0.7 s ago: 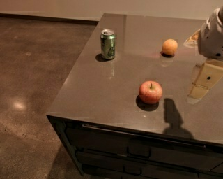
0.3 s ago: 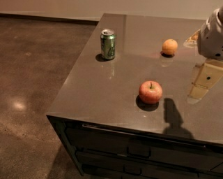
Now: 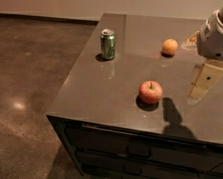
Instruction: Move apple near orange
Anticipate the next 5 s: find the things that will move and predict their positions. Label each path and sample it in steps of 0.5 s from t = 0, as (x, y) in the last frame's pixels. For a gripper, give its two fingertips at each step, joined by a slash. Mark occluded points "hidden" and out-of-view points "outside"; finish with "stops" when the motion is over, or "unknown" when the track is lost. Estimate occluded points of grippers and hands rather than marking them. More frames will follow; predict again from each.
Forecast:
red apple: (151, 92) (151, 92) (151, 92) (151, 92) (151, 92) (151, 93) (154, 85) (160, 75) (165, 64) (169, 61) (172, 57)
robot gripper: (191, 103)/(183, 47) (177, 109)/(171, 57) (167, 112)/(162, 63) (158, 114)/(156, 67) (150, 117)/(149, 71) (148, 109)/(149, 79) (150, 98)/(152, 75) (153, 85)/(158, 65) (157, 72)/(163, 55) (161, 69)/(168, 52) (163, 63)/(171, 49)

